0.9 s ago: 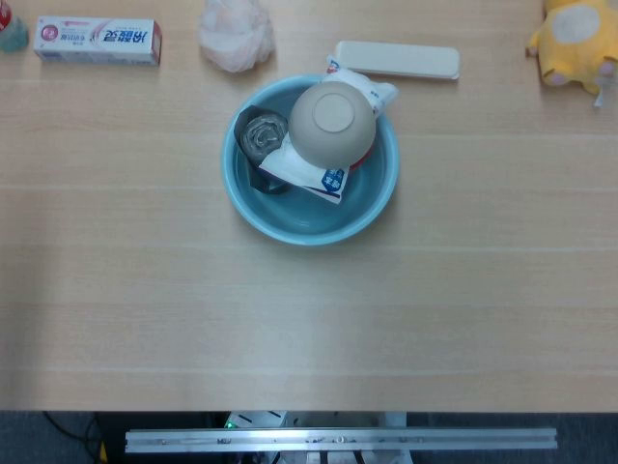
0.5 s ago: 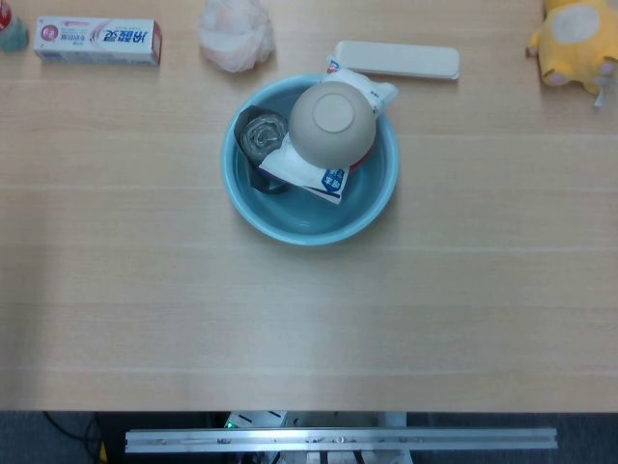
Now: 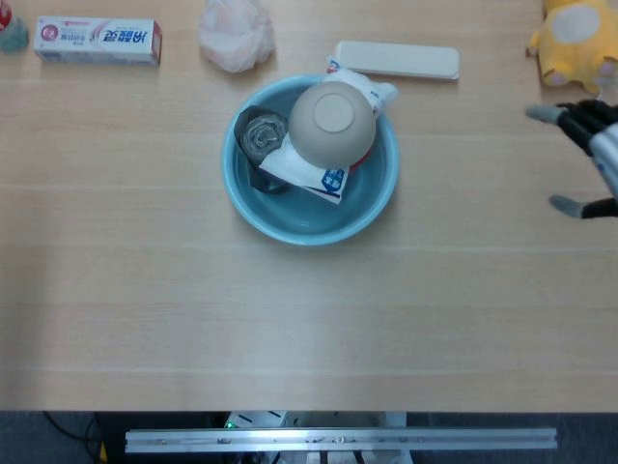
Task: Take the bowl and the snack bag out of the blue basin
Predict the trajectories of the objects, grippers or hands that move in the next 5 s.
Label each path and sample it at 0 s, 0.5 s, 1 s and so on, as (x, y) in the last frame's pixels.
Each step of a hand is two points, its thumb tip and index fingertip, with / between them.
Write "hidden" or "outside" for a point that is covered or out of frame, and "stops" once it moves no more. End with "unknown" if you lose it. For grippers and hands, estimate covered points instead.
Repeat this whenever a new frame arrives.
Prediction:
beige bowl: (332, 125) (332, 125) (332, 125) (332, 125) (330, 121) (351, 114) (441, 123) (492, 146) (457, 150) (430, 145) (425, 143)
five-fingered robot hand: (551, 200)/(527, 112) (444, 181)/(390, 91) (383, 171)/(312, 82) (360, 167)/(287, 84) (349, 162)/(288, 90) (368, 155)/(313, 84) (455, 164)/(407, 86) (505, 183)/(466, 110) (468, 184)/(430, 112) (450, 177)/(405, 96) (442, 166)/(389, 80)

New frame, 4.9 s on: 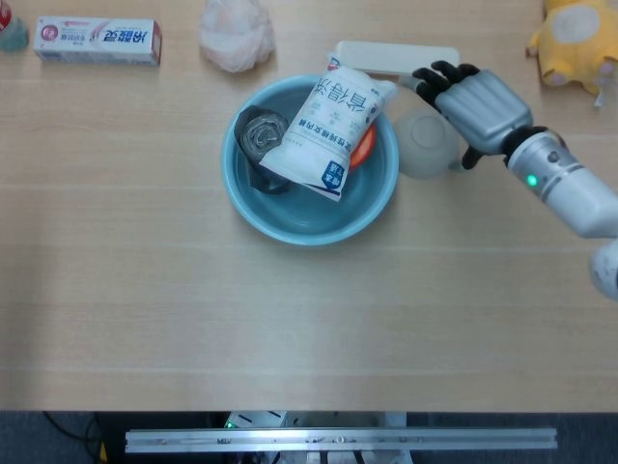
white and blue snack bag: (329, 128) (329, 128) (329, 128) (324, 128) (326, 125) (365, 122) (452, 169) (467, 203) (471, 205) stops
five-fingered robot hand: (450, 166)/(400, 80) (409, 163)/(346, 81) (371, 156)/(297, 78) (351, 152)/(276, 86) (350, 146)/(295, 92) (389, 143)/(341, 91) (473, 193)/(431, 141) (486, 226)/(443, 175) (499, 219)/(446, 146) outside outside

